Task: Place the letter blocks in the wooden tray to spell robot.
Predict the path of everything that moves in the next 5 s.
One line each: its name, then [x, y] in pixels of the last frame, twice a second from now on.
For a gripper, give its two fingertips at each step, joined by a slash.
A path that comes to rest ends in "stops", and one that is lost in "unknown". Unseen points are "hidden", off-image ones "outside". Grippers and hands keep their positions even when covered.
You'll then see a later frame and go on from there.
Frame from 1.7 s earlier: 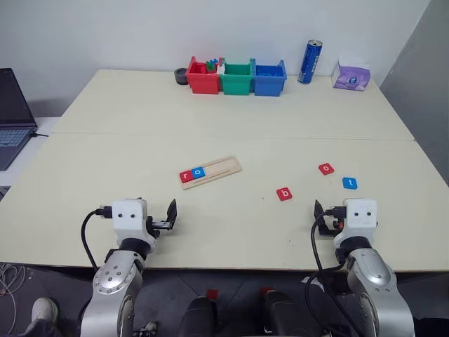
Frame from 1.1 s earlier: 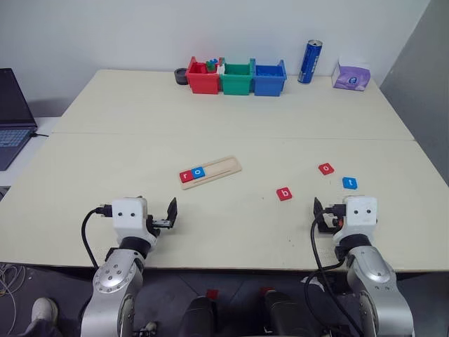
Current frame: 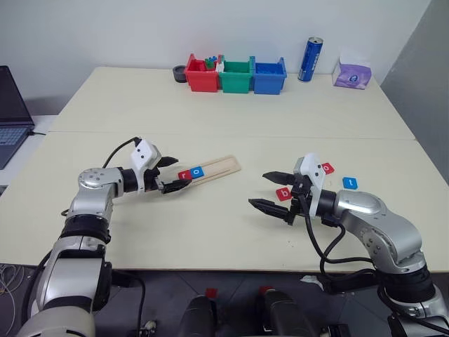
wooden tray: [210, 173] [209, 172] [209, 172] [208, 172] [221, 194] [229, 207] stops
red letter r block: [185, 176] [185, 176] [184, 177] [184, 177] [195, 195] [202, 205] stops
blue letter o block: [197, 172] [197, 172] [196, 173] [196, 173] [208, 193] [217, 205] stops
left gripper: [179, 161]/[193, 180] [182, 163]/[196, 182] [186, 165]/[198, 184] [189, 167]/[201, 186] [203, 185]/[207, 208] [212, 195]/[212, 220] [213, 194]/[213, 220] [214, 194]/[213, 221] [205, 183]/[205, 212] [208, 184]/[212, 215] [218, 189]/[227, 221]
right gripper: [248, 200]/[262, 175] [250, 200]/[265, 176] [252, 201]/[267, 177] [253, 200]/[270, 177] [255, 201]/[271, 176] [255, 201]/[271, 176] [253, 205]/[268, 178] [252, 212]/[266, 183] [254, 210]/[268, 180] [271, 203]/[291, 181] [278, 196]/[300, 179]

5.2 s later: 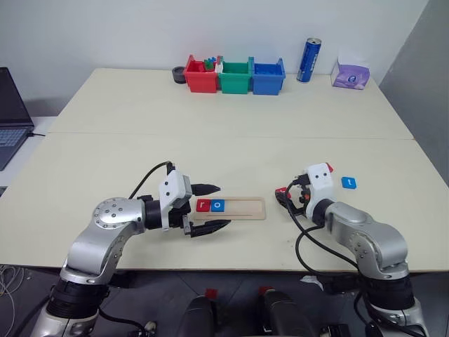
red letter b block: [283, 194] [283, 194] [287, 196] [283, 221] [284, 222] [284, 222] [266, 212] [247, 202] [237, 198] [236, 202] [233, 204]
left gripper: [221, 189]/[232, 220] [215, 194]/[224, 226] [218, 195]/[228, 229] [219, 200]/[227, 234] [221, 201]/[227, 238] [220, 203]/[227, 239] [201, 205]/[211, 239] [182, 207]/[196, 238] [172, 205]/[188, 235] [173, 203]/[190, 232] [176, 201]/[193, 231]
right gripper: [276, 193]/[296, 177] [268, 199]/[286, 182] [281, 199]/[290, 190] [274, 226]/[285, 213] [281, 239]/[285, 206] [280, 236]/[278, 204] [262, 224]/[262, 199] [244, 212]/[246, 193] [233, 205]/[236, 192] [233, 210]/[235, 195] [230, 212]/[232, 197]

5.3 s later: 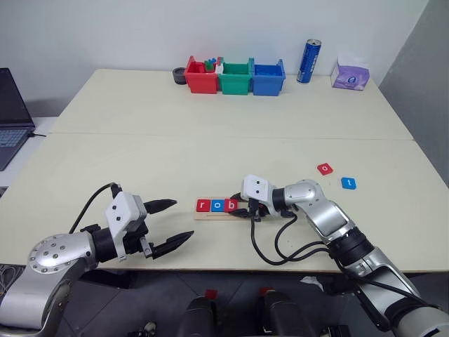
left gripper: [177, 201]/[194, 231] [177, 198]/[195, 228] [178, 196]/[195, 225] [178, 193]/[195, 222] [179, 193]/[195, 222] [178, 193]/[195, 223] [178, 192]/[195, 223] [178, 192]/[195, 222] [182, 199]/[198, 231] [204, 203]/[220, 236] [232, 170]/[254, 197]
right gripper: [228, 213]/[230, 198] [229, 213]/[231, 197] [229, 215]/[233, 189] [230, 204]/[235, 185] [229, 191]/[231, 189] [226, 194]/[227, 192] [227, 197]/[227, 194] [226, 200]/[226, 198] [240, 195]/[241, 193] [291, 179]/[302, 177] [325, 174]/[355, 172]

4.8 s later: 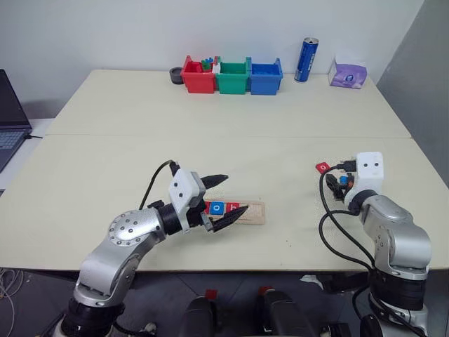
red letter o block: [323, 168] [323, 168] [323, 168] [322, 169] [317, 174] [289, 218] [290, 220] [289, 220] [288, 219] [286, 215] [287, 214]
left gripper: [229, 176]/[248, 206] [235, 169]/[257, 195] [240, 167]/[262, 193] [244, 166]/[265, 192] [244, 167]/[265, 193] [233, 206]/[247, 240] [224, 200]/[239, 232] [234, 195]/[246, 229] [236, 193]/[247, 227] [232, 193]/[243, 228] [226, 193]/[237, 226]
right gripper: [327, 175]/[356, 173] [320, 172]/[350, 170] [312, 169]/[343, 166] [309, 168]/[335, 165] [311, 178]/[324, 175] [284, 223]/[296, 215] [291, 212]/[311, 196] [282, 228]/[287, 201] [282, 229]/[283, 208] [280, 224]/[283, 207] [279, 224]/[285, 204]

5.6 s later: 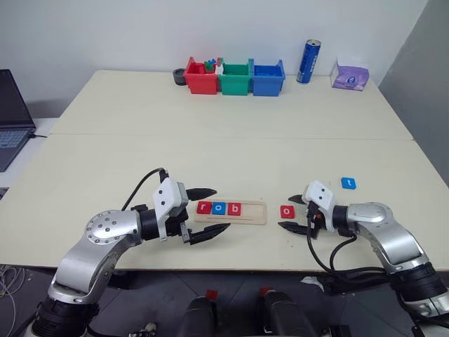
red letter o block: [288, 211] [279, 211] [268, 210] [258, 207] [252, 209] [249, 209] stops
left gripper: [217, 192]/[231, 224] [210, 195]/[223, 227] [200, 199]/[213, 230] [191, 201]/[204, 231] [187, 198]/[202, 228] [186, 198]/[201, 228] [188, 195]/[203, 225] [206, 186]/[222, 217] [239, 172]/[257, 202] [254, 167]/[274, 195] [251, 172]/[270, 202]
right gripper: [278, 223]/[288, 199] [274, 222]/[281, 201] [265, 219]/[270, 202] [257, 215]/[259, 201] [250, 216]/[253, 202] [247, 216]/[250, 202] [251, 212]/[254, 192] [269, 191]/[280, 168] [304, 171]/[327, 159] [332, 179]/[356, 176] [333, 186]/[353, 184]

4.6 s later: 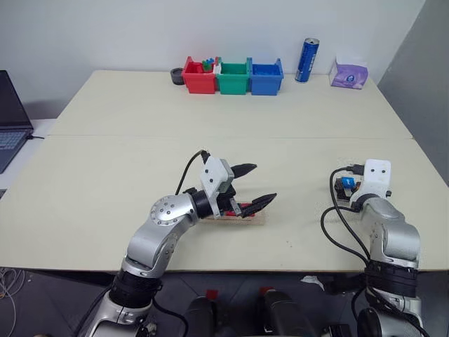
blue letter t block: [347, 183] [340, 187] [315, 203] [287, 218] [283, 220] [285, 220] [283, 219] [274, 214] [265, 210] stops
left gripper: [257, 166]/[277, 194] [250, 174]/[268, 204] [235, 194]/[249, 227] [230, 199]/[244, 234] [233, 194]/[246, 229] [238, 196]/[249, 234] [233, 198]/[244, 235] [216, 209]/[229, 244] [201, 213]/[217, 246] [199, 211]/[216, 244] [199, 210]/[215, 243]
right gripper: [337, 180]/[362, 180] [332, 188]/[350, 185] [309, 207]/[322, 201] [277, 223]/[296, 209] [282, 224]/[293, 197] [280, 230]/[284, 201] [279, 228]/[282, 209] [272, 222]/[274, 207] [263, 218]/[265, 203] [261, 219]/[262, 204] [260, 220]/[261, 205]

